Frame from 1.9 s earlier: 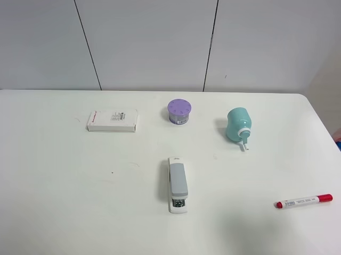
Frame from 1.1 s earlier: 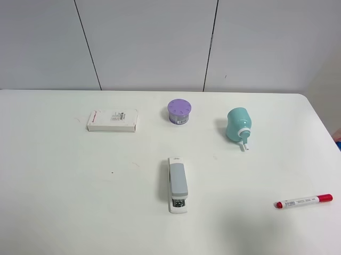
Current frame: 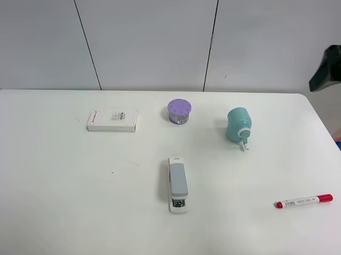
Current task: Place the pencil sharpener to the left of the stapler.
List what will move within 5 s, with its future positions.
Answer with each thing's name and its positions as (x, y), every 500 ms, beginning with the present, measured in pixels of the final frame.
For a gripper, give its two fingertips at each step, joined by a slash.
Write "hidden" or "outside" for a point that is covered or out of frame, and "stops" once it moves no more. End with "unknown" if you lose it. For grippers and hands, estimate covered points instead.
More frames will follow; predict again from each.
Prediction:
teal pencil sharpener: (239, 126) (239, 126) (239, 126) (239, 126) (239, 126) (238, 126) (237, 120) (207, 104) (173, 120) (142, 150) (134, 164)
black robot gripper: (311, 91)/(340, 89) (259, 108)/(299, 106) (245, 118)/(281, 115) (228, 123)/(261, 121) (222, 130)/(255, 128) (225, 131)/(250, 128) (225, 124)/(249, 121) (194, 108)/(220, 105) (161, 127)/(183, 120) (131, 161)/(148, 150) (125, 176)/(137, 162)

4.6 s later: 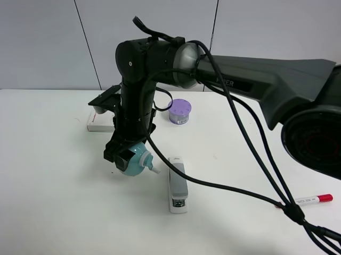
teal pencil sharpener: (134, 159) (134, 166) (135, 174) (135, 181) stops
black robot gripper: (123, 171)/(138, 158) (126, 179)/(137, 164) (130, 187)/(136, 170) (133, 195)/(134, 176) (132, 200)/(134, 171) (123, 187)/(130, 158) (152, 113)/(181, 89) (243, 57)/(284, 42) (310, 90)/(337, 83) (326, 102)/(340, 97) outside

